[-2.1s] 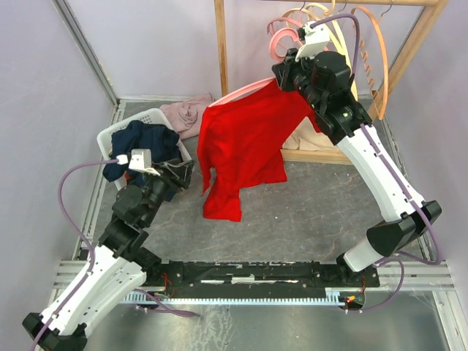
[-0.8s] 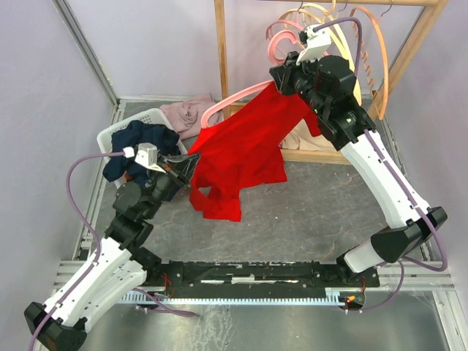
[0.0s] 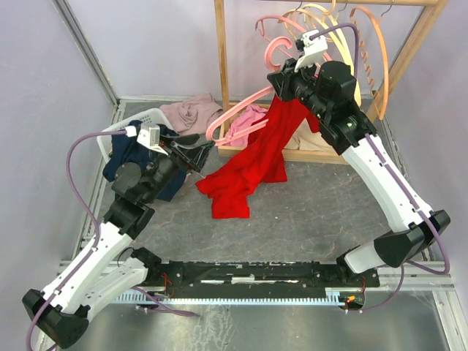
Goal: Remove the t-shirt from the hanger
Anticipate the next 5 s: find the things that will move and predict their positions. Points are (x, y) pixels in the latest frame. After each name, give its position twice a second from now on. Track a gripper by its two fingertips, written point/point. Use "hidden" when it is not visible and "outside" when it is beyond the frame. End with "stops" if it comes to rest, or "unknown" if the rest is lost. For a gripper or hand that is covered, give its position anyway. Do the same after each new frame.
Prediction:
thick pink plastic hanger: (272, 98) (275, 103) (272, 105) (267, 110) (258, 110) (249, 108) (244, 108) (235, 108) (220, 99) (215, 83) (226, 66)
robot's left gripper: (199, 134)/(213, 141) (216, 130)/(228, 137) (223, 137)/(224, 137) (212, 143)/(212, 143) (205, 144)/(205, 144) (205, 143)/(205, 143) (202, 146)/(202, 146) (194, 148)/(194, 148) (180, 146)/(180, 146) (177, 134)/(177, 134) (197, 105)/(197, 105)
robot's right gripper: (273, 74)/(276, 73) (274, 80)/(277, 79) (272, 82)/(275, 81) (264, 87)/(279, 80) (272, 82)/(294, 72) (267, 88)/(286, 79) (255, 100)/(263, 96) (276, 89)/(276, 89) (293, 80)/(293, 80) (291, 91)/(291, 91) (296, 101)/(296, 101)

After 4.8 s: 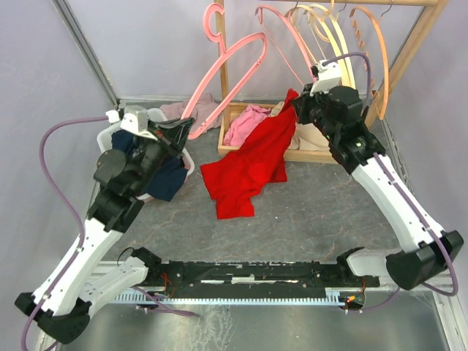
red t-shirt: (252, 159) (253, 161) (255, 162) (255, 161) (256, 159) (265, 155) (277, 150) (284, 146) (292, 141) (290, 139) (271, 147)
thick pink plastic hanger: (223, 72) (232, 57) (237, 45) (232, 45) (228, 44) stops
robot's left gripper: (191, 117)/(191, 117) (202, 85)/(202, 85) (211, 82)/(211, 82) (203, 84)/(219, 87) (180, 105)/(206, 114) (214, 139)/(234, 148) (254, 149)/(272, 166) (280, 143)/(300, 159) (284, 130)/(308, 142) (291, 118)/(308, 124) (286, 130)/(286, 130)
robot's right gripper: (295, 100)/(295, 100) (295, 106)/(295, 106) (298, 106)/(298, 106) (295, 108)/(295, 108) (286, 113)/(286, 113) (292, 81)/(292, 81) (284, 76)/(284, 76) (290, 69)/(290, 69) (297, 72)/(297, 72) (313, 84)/(313, 84) (341, 86)/(341, 86)

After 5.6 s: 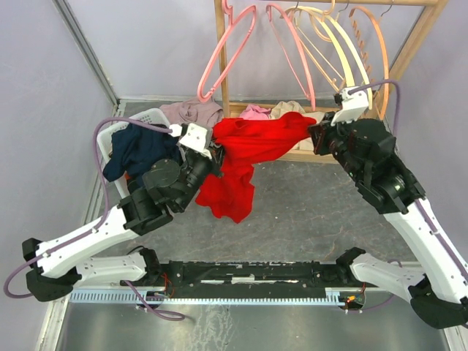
red t-shirt: (245, 157) (200, 158) (174, 148) (157, 141) (146, 141) (148, 155) (150, 156) (150, 154) (148, 150) (147, 148) (146, 147)
robot's left gripper: (227, 137)/(227, 137) (189, 132)/(189, 132) (154, 121)/(154, 121) (122, 92)/(122, 92) (113, 101)/(113, 101) (130, 140)/(130, 140) (138, 144)/(138, 144) (124, 148)/(143, 135) (136, 146)/(161, 134) (146, 163)/(169, 157) (155, 170)/(176, 169)
robot's right gripper: (312, 126)/(312, 126) (287, 135)/(306, 130) (288, 133)/(307, 128) (288, 133)/(308, 127) (290, 134)/(310, 128) (289, 138)/(308, 132) (288, 138)/(307, 132) (287, 139)/(306, 133) (288, 144)/(308, 137) (297, 173)/(321, 167) (305, 184)/(329, 180)

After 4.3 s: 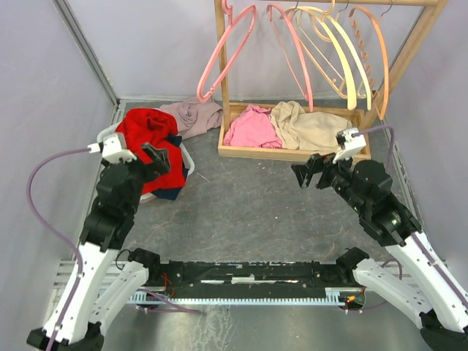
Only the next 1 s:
robot's left gripper: (140, 158)/(165, 149) (155, 172)/(177, 170) (160, 172)/(181, 172)
robot's right gripper: (294, 164)/(318, 158) (304, 183)/(328, 179) (304, 184)/(328, 180)

